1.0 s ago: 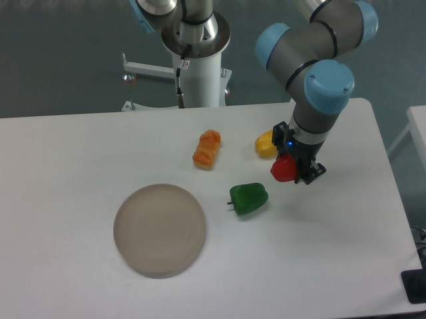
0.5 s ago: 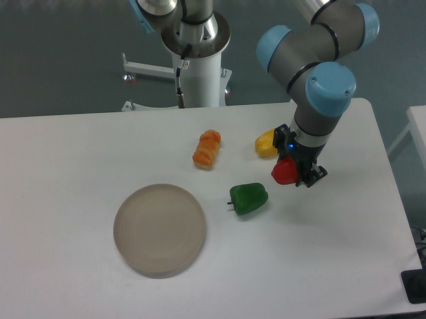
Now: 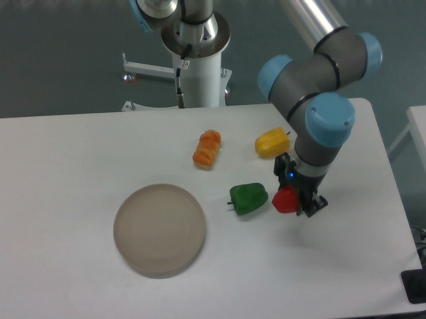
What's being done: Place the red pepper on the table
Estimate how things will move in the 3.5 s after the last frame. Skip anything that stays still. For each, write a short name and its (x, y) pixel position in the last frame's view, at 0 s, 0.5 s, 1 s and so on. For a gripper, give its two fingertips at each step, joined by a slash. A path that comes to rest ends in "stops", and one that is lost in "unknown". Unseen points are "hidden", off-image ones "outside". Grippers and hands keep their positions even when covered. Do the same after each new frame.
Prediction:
red bell pepper: (289, 199) (288, 219) (286, 233) (285, 239) stops
gripper: (293, 202)/(290, 197) (292, 233)/(288, 228) (294, 242)/(284, 229) (300, 251)/(279, 222) (300, 227)/(278, 199) (303, 185)/(279, 156) (305, 177)/(284, 148) (303, 178)/(282, 148)

